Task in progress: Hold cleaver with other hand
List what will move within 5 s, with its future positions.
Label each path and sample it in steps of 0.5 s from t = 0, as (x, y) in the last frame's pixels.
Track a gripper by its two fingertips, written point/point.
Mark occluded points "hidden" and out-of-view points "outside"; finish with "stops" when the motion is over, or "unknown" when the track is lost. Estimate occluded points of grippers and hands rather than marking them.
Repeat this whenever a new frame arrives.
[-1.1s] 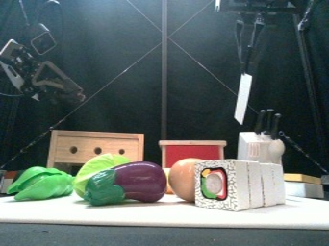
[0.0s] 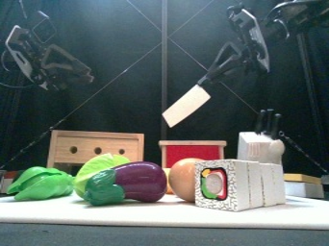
toy cleaver with black handle: (191, 101) (181, 94) (173, 81) (169, 80) (167, 88) (164, 90) (164, 52) (170, 23) (174, 22) (179, 18) (181, 23)
left gripper: (91, 71)/(93, 80) (92, 67)/(94, 76) (94, 71)/(96, 80) (94, 73)/(97, 82) (94, 73)/(96, 82) (94, 74)/(96, 84) (93, 78)/(96, 87) (93, 79)/(96, 88) (93, 79)/(95, 88) (92, 79)/(95, 89) (93, 76)/(96, 86)
right gripper: (207, 79)/(209, 81) (199, 73)/(201, 72) (193, 61)/(195, 59) (189, 59)/(191, 59) (187, 66)/(190, 68) (185, 68)/(188, 71) (186, 36)/(189, 40) (191, 11)/(194, 16) (195, 8)/(197, 13) (200, 3)/(203, 8) (202, 6)/(205, 10)

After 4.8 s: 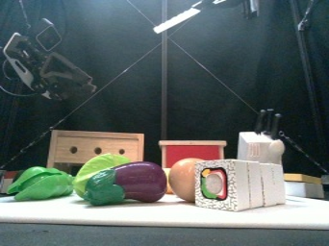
toy cleaver with black handle: (183, 16) (179, 33) (171, 53) (164, 62) (164, 52) (163, 52) (164, 55) (160, 73) (162, 86) (163, 99) (163, 119)
left gripper: (92, 79)/(95, 89) (94, 71)/(97, 81) (97, 62)/(100, 72) (105, 55)/(109, 69) (121, 54)/(126, 77) (139, 54)/(143, 74) (139, 60)/(138, 63) (138, 72)/(137, 75) (139, 83)/(138, 86) (140, 94)/(139, 97) (140, 114)/(139, 117)
right gripper: (204, 0)/(207, 5) (200, 16)/(202, 19) (193, 34)/(195, 36) (188, 43)/(190, 45) (189, 35)/(191, 37) (187, 36)/(189, 38) (187, 38)/(189, 40) (185, 59)/(187, 61) (190, 74)/(191, 74) (196, 90)/(195, 87) (196, 112)/(195, 108)

